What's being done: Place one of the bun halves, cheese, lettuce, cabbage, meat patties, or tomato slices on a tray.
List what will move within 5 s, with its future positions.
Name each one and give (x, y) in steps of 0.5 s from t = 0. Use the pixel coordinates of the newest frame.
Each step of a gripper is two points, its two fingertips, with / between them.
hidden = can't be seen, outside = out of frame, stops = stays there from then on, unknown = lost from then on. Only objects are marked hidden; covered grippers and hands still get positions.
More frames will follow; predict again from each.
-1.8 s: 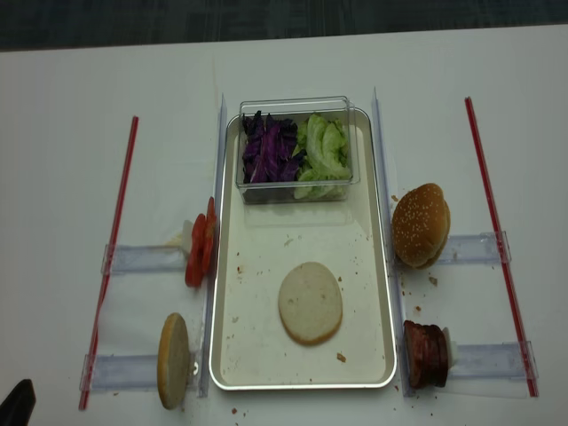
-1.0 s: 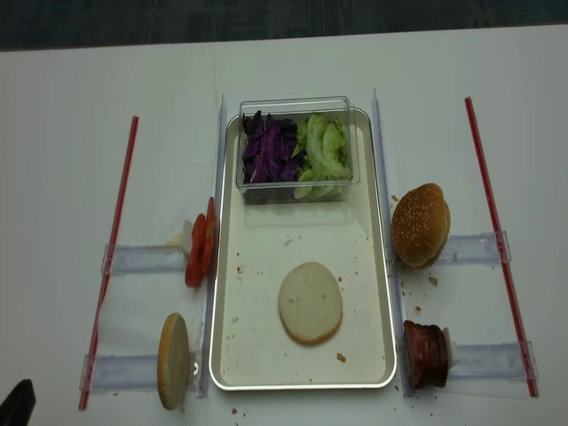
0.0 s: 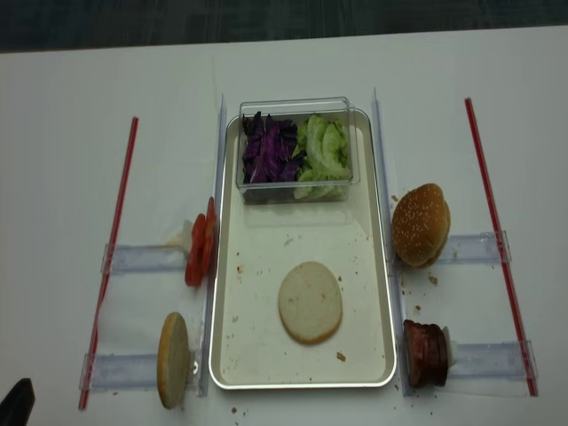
right gripper: outside outside outside outside outside (546, 234)/(566, 232) (526, 183)/(562, 180) (506, 136)/(553, 134) (491, 108)/(534, 106) (483, 103)/(524, 101) (441, 114)/(480, 107)

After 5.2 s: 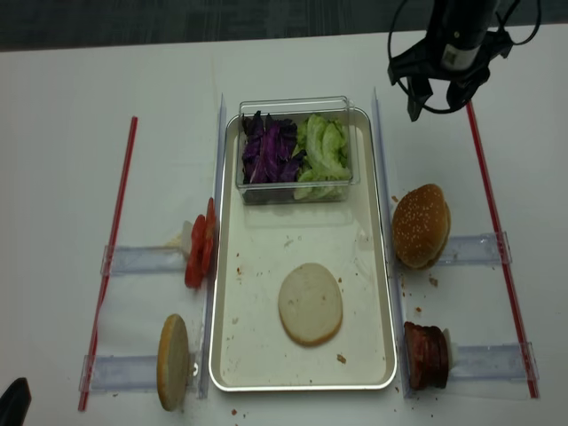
green lettuce leaf: (321, 146) (321, 146) (321, 146) (321, 146) (321, 147) (321, 148) (322, 147) (322, 134) (322, 114) (324, 114) (332, 153)
right gripper: (414, 121)/(453, 110) (363, 108)/(401, 98) (327, 119)/(362, 111) (307, 152)/(339, 144) (307, 161)/(332, 154) (313, 162)/(327, 158) (318, 160)/(322, 159) (317, 144)/(322, 144) (315, 123)/(320, 122) (316, 123)/(321, 122) (325, 163)/(330, 161)

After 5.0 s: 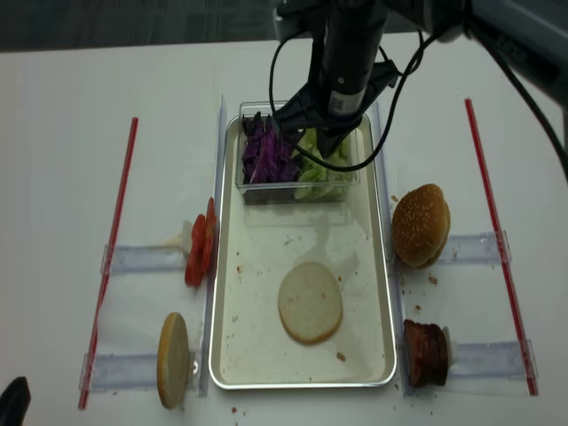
green lettuce leaf: (331, 149) (344, 195) (343, 242) (328, 265) (313, 288) (311, 294) (311, 298) (312, 301) (312, 298) stops
right gripper: (324, 159)/(328, 157) (339, 207)/(345, 205) (339, 253)/(344, 251) (323, 275)/(328, 273) (306, 297)/(311, 296) (304, 307)/(309, 305) (306, 313)/(311, 311) (308, 319)/(314, 315) (300, 319)/(320, 302) (292, 319)/(326, 290) (286, 306)/(324, 273)

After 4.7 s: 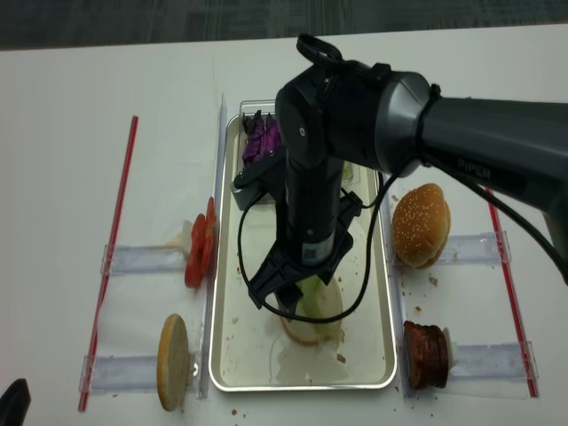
right gripper: (289, 319)/(328, 285) (284, 299)/(322, 266) (279, 279)/(317, 246) (315, 229)/(353, 206) (377, 160)/(417, 151) (456, 128)/(498, 128) (479, 125)/(522, 126) (492, 148)/(538, 149) (521, 223)/(561, 224) (545, 317)/(566, 318) (555, 374)/(566, 376)

